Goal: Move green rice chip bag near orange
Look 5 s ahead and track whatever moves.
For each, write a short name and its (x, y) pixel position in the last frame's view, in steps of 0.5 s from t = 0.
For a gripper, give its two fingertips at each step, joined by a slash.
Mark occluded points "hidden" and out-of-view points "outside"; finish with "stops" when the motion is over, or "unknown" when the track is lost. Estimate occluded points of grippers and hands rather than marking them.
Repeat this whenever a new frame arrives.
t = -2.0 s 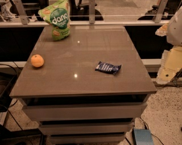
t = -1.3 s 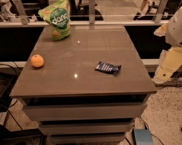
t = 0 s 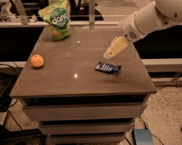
robot gripper: (105, 57)/(118, 24) (103, 56)/(116, 24) (94, 53)/(108, 23) (82, 47)/(97, 21) (72, 42)/(90, 19) (69, 38)/(88, 17) (68, 37)/(87, 17) (63, 34)/(82, 16) (57, 33)/(76, 15) (52, 32)/(70, 14) (49, 29)/(60, 16)

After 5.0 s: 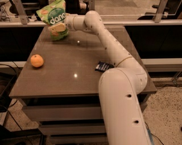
green rice chip bag: (55, 19) (55, 19) (53, 18) (52, 18) (51, 23) (51, 30) (51, 34) (49, 37) (47, 39) stops
robot gripper: (49, 29)/(60, 16) (49, 27)/(55, 21) (49, 25)/(54, 21) (48, 26)/(52, 21) (49, 31)/(53, 27) (50, 38)/(54, 33) (50, 42)/(54, 38) (48, 45)/(52, 40) (47, 48)/(51, 43) stops

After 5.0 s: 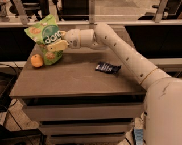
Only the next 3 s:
robot gripper: (47, 48)/(51, 43) (47, 48)/(51, 43) (48, 49)/(53, 37) (51, 52)/(57, 28) (53, 53)/(60, 23) (59, 51)/(68, 20) (73, 47)/(86, 17)

